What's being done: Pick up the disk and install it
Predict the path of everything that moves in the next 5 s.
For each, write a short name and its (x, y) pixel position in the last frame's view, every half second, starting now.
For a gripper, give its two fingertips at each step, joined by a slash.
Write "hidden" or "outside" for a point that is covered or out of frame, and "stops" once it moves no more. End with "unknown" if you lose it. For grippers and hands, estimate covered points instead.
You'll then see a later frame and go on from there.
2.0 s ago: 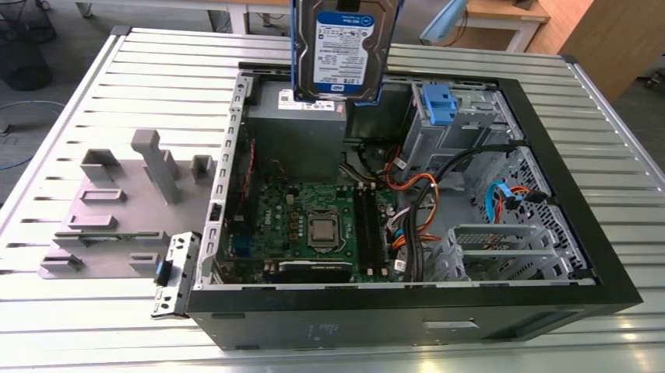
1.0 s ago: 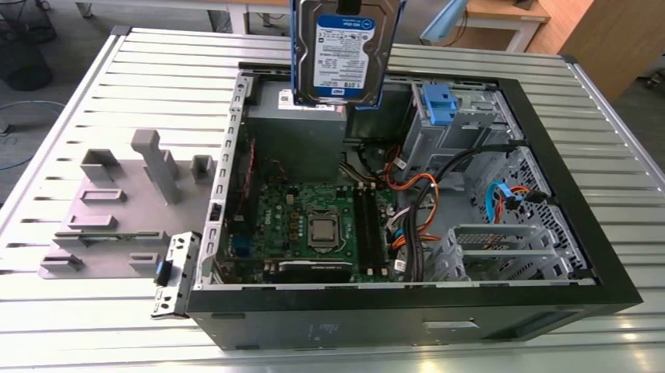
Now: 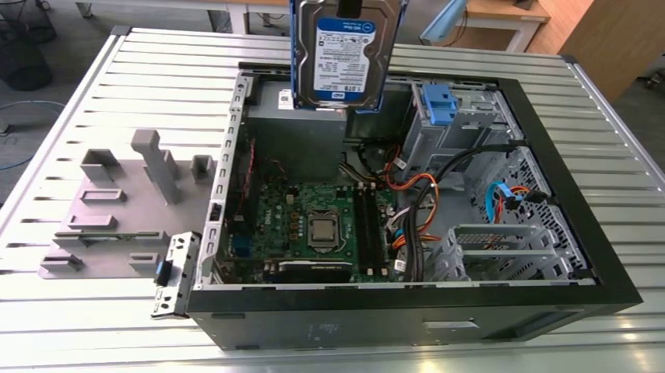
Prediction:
hard drive in blue caddy: (344, 46) (344, 47) (344, 48) (345, 51) (345, 53) (346, 55) (346, 58) (346, 61) (347, 65) (347, 69) (348, 73)
gripper: (347, 2)/(348, 15) (347, 3)/(348, 16) (347, 5)/(349, 18) (348, 7)/(349, 20) (348, 9)/(349, 22) (348, 11)/(350, 24) (349, 13)/(350, 27) (349, 16)/(351, 30) (350, 19)/(351, 33) (350, 22)/(352, 37) (351, 26)/(352, 41)

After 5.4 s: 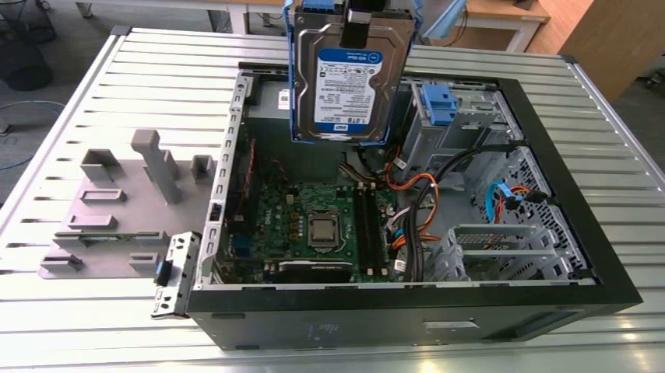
hard drive in blue caddy: (348, 77) (349, 82) (349, 87) (350, 91) (350, 96) (351, 99) (351, 100) (351, 102) (352, 104) (355, 105) (361, 107)
gripper: (351, 29)/(353, 44) (352, 34)/(354, 49) (353, 39)/(354, 54) (353, 44)/(355, 60) (354, 49)/(356, 66) (355, 54)/(357, 71) (355, 56)/(357, 73) (355, 56)/(357, 73) (355, 56)/(357, 73) stops

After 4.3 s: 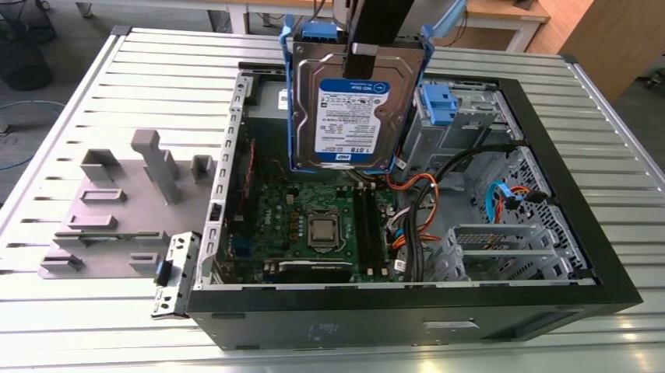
hard drive in blue caddy: (352, 105) (358, 107) (365, 109) (371, 111) (377, 113) (391, 114) (408, 115) (422, 117) (431, 119) (441, 121) (451, 122)
gripper: (355, 57)/(357, 75) (356, 59)/(358, 78) (357, 61)/(359, 80) (365, 62)/(367, 81) (379, 63)/(382, 82) (394, 64)/(398, 83) (411, 66)/(416, 84) (430, 67)/(436, 86) (448, 68)/(455, 87) (461, 70)/(469, 88) (465, 71)/(473, 90)

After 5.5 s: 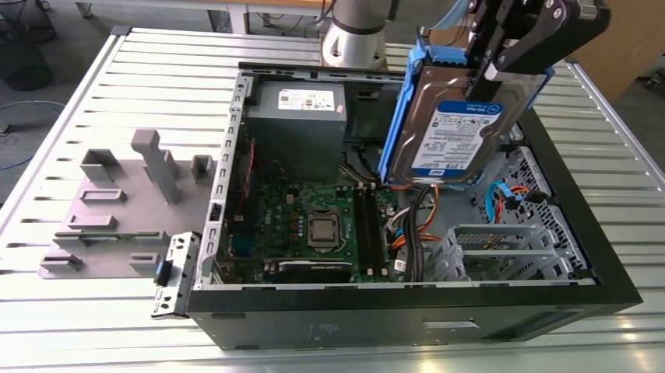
hard drive in blue caddy: (460, 124) (463, 132) (465, 139) (468, 146) (469, 152) (471, 157) (472, 163) (474, 169) (479, 172) (488, 173) (501, 174)
gripper: (467, 76)/(475, 95) (470, 83)/(478, 103) (472, 91)/(481, 111) (475, 99)/(484, 120) (478, 106)/(487, 127) (480, 111)/(489, 133) (482, 116)/(491, 139) (484, 121)/(494, 145) (487, 125)/(497, 148) (498, 126)/(509, 149) (514, 126)/(525, 150)

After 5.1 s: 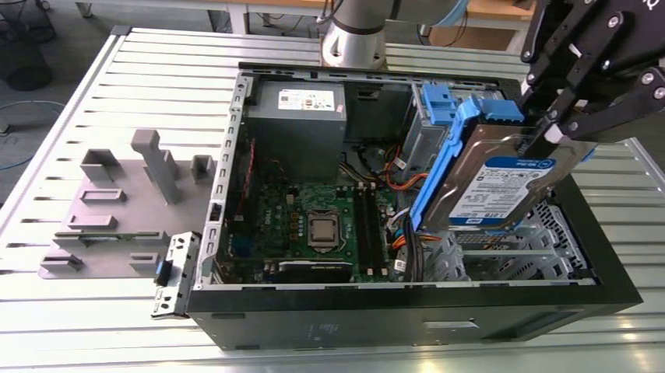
hard drive in blue caddy: (504, 174) (520, 175) (535, 175) (550, 176) (559, 177) (559, 178) (558, 180) (556, 183) (555, 186) (554, 189) (551, 192)
gripper: (517, 126)/(529, 150) (534, 127)/(546, 151) (549, 128)/(562, 151) (566, 129)/(580, 152) (576, 131)/(591, 154) (577, 132)/(591, 155) (576, 134)/(590, 157) (571, 139)/(585, 162) (572, 142)/(586, 164) (571, 145)/(584, 168) (569, 147)/(583, 170)

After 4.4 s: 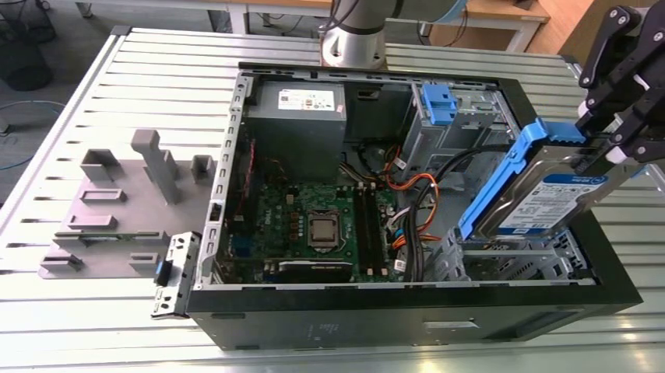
hard drive in blue caddy: (555, 189) (552, 191) (549, 194) (546, 196) (543, 199) (539, 202) (535, 205) (532, 208) (530, 210) (526, 214) (522, 219)
gripper: (571, 144)/(585, 167) (569, 147)/(583, 170) (568, 148)/(582, 171) (564, 153)/(577, 176) (558, 160)/(570, 182) (552, 166)/(564, 188) (549, 169)/(561, 191) (549, 169)/(560, 191) (545, 174)/(556, 196) (540, 180)/(550, 201) (535, 185)/(545, 207)

